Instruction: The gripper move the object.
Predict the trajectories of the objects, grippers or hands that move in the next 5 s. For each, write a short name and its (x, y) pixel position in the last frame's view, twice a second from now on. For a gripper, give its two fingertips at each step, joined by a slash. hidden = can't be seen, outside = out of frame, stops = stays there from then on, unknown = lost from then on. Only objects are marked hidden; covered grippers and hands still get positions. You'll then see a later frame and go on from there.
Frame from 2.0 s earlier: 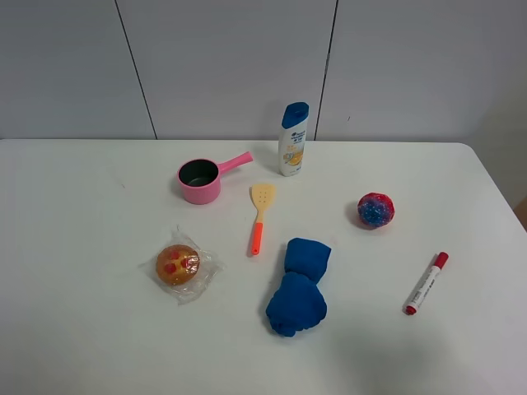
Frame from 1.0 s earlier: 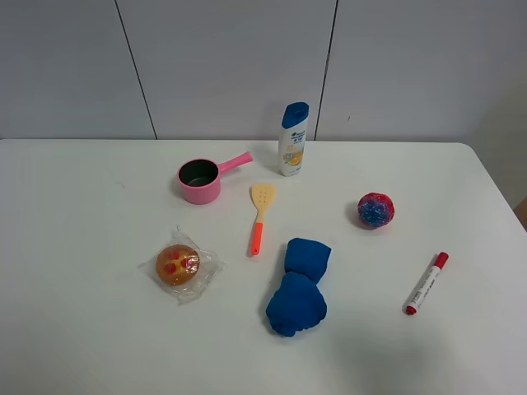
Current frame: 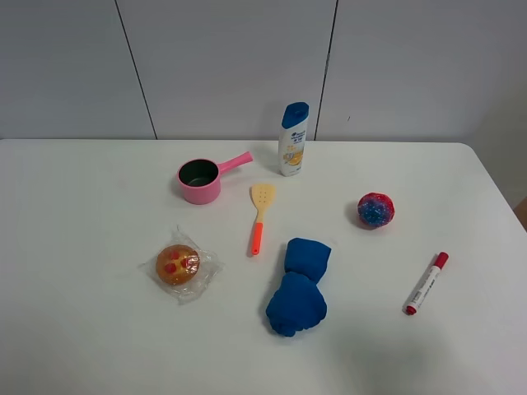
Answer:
black robot gripper: outside (3, 288)/(4, 273) (43, 208)/(47, 195) (164, 145)/(169, 135) (332, 167)/(337, 158) (383, 201)/(379, 196) (398, 197)/(376, 189) (387, 212)/(372, 199) (398, 218)/(375, 198) (399, 234)/(376, 206) (394, 237)/(373, 207)

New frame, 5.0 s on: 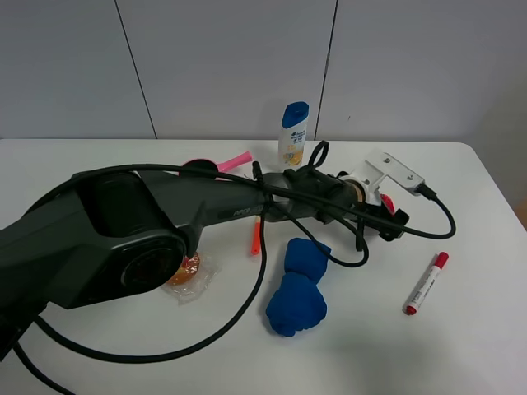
red and blue speckled ball: (375, 210) (375, 210) (375, 201) (348, 148) (241, 145) (217, 154) (197, 153) (194, 157) (195, 161) (195, 166) (195, 171)
black robot gripper: (394, 237)/(373, 207) (391, 234)/(370, 206) (397, 218)/(370, 196) (376, 156)/(338, 141) (261, 154)/(236, 135) (234, 166)/(216, 146) (213, 168)/(197, 147) (212, 171)/(196, 150) (182, 158)/(169, 138) (119, 127)/(113, 111) (66, 102)/(66, 89)

